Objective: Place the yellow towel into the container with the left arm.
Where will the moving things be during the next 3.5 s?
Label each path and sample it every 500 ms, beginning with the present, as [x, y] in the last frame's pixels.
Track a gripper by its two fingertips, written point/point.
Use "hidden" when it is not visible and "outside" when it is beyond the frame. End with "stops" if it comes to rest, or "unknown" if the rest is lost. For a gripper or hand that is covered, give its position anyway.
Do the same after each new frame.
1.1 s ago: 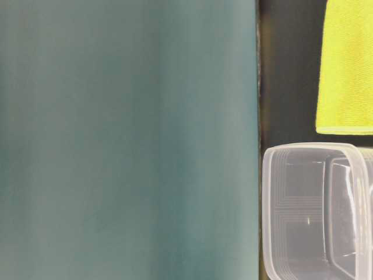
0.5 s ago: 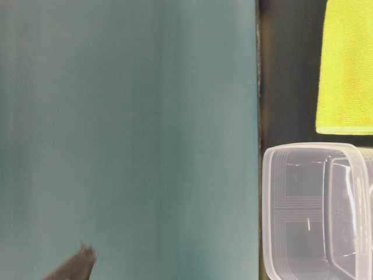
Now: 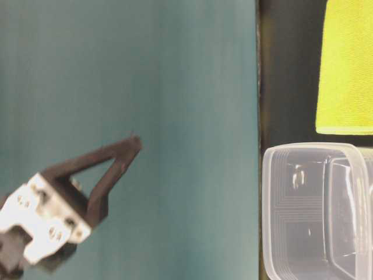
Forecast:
yellow towel: [349, 68] [349, 68] [349, 68] [350, 68] [326, 74] [219, 113] [248, 218] [263, 217]
robot gripper: [140, 142]/[135, 138] [248, 81]/[244, 76] [351, 57]/[350, 50] [372, 58]/[372, 48] [335, 66]/[335, 60] [191, 123]/[189, 119] [222, 240]/[220, 234] [238, 236]/[237, 231]

